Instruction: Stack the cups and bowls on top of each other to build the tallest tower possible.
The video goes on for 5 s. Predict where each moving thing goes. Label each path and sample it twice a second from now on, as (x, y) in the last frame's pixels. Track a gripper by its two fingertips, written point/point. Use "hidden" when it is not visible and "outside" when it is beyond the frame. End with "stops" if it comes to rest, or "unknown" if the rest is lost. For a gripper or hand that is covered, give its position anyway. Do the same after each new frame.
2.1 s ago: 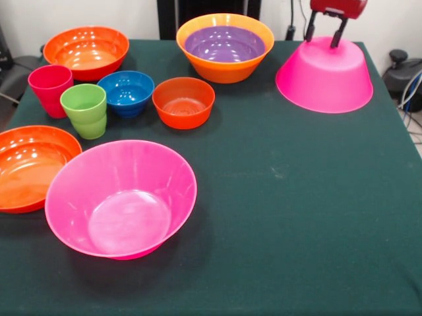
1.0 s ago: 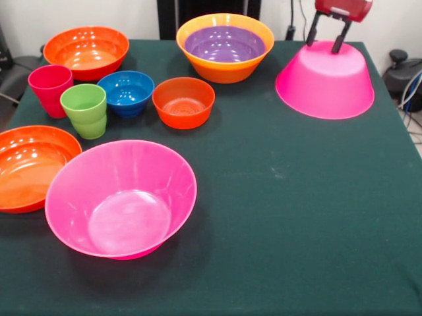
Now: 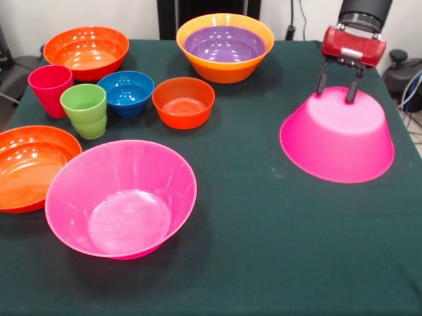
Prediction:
upside-down pink bowl: (338, 136) (338, 150) (336, 159) (328, 163) (315, 164) (304, 166) (298, 178) (291, 197) (286, 206) (284, 209) (286, 201)
robot gripper: (318, 93)/(349, 102) (319, 106)/(350, 115) (316, 113)/(348, 122) (308, 115)/(340, 127) (295, 115)/(327, 127) (284, 115)/(315, 128) (277, 127)/(309, 140) (270, 146)/(303, 158) (265, 156)/(299, 168) (262, 160)/(297, 170) (262, 153)/(297, 161)

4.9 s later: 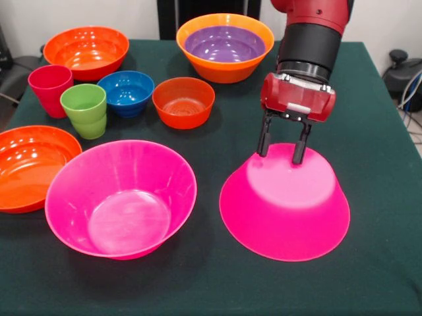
upside-down pink bowl: (285, 203) (288, 192) (292, 188) (294, 186) (304, 186) (303, 202) (295, 213) stops
robot gripper: (261, 155)/(297, 163) (264, 144)/(299, 151) (270, 142)/(305, 147) (271, 140)/(307, 144) (286, 136)/(320, 144) (285, 151)/(320, 159) (261, 170)/(297, 179) (245, 167)/(280, 177) (245, 143)/(280, 152) (233, 129)/(272, 136) (207, 123)/(243, 129)

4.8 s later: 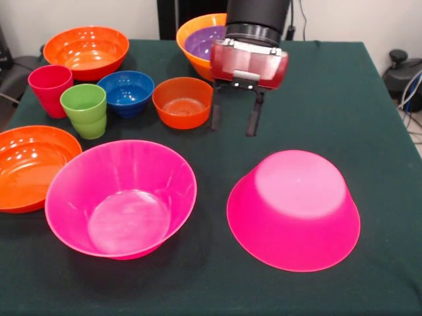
robot gripper: (213, 130)/(251, 136) (192, 107)/(225, 114) (194, 92)/(224, 99) (212, 92)/(242, 97) (221, 89)/(251, 92) (222, 71)/(252, 76) (214, 55)/(244, 61) (178, 44)/(207, 50) (146, 40)/(174, 46) (143, 42)/(170, 48) (137, 44)/(164, 50)

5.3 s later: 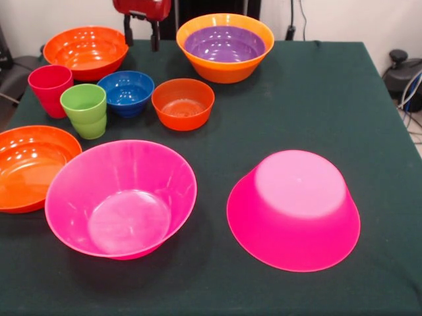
robot gripper: (129, 45)/(156, 51) (125, 44)/(152, 50) (122, 45)/(149, 50) (119, 49)/(146, 54) (119, 54)/(146, 59) (126, 60)/(152, 63) (127, 63)/(154, 67) (119, 62)/(146, 66) (103, 57)/(131, 61) (99, 54)/(127, 58) (112, 59)/(140, 63)

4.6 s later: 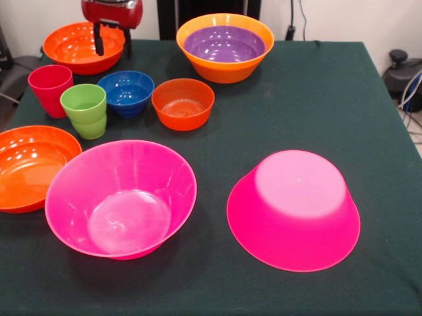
wide glossy orange bowl: (84, 48) (85, 47) (85, 47) (85, 47) (84, 47) (83, 47) (84, 47) (83, 51) (77, 53) (75, 50) (76, 38)
robot gripper: (100, 55)/(128, 59) (115, 60)/(142, 64) (125, 65)/(152, 68) (120, 63)/(147, 67) (103, 55)/(130, 59) (101, 52)/(129, 57) (113, 53)/(140, 59) (111, 54)/(137, 58) (108, 52)/(125, 56) (107, 45)/(118, 49) (106, 30)/(116, 34)

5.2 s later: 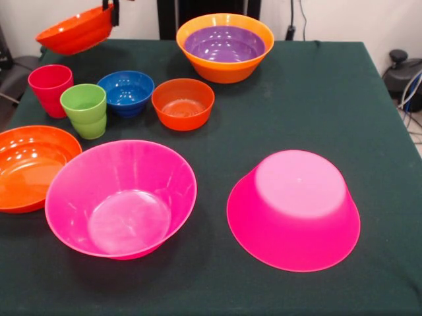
wide glossy orange bowl: (77, 30) (76, 17) (119, 27) (168, 43) (222, 67) (282, 96) (319, 128) (318, 145) (295, 157) (293, 161) (299, 165)
robot gripper: (106, 22)/(115, 26) (111, 7)/(121, 11) (154, 18)/(164, 22) (205, 30)/(215, 35) (264, 49)/(275, 55) (327, 76)/(342, 82) (364, 111)/(380, 115) (362, 131)/(378, 135) (340, 145)/(355, 150) (334, 150)/(349, 153) (334, 153)/(349, 155)

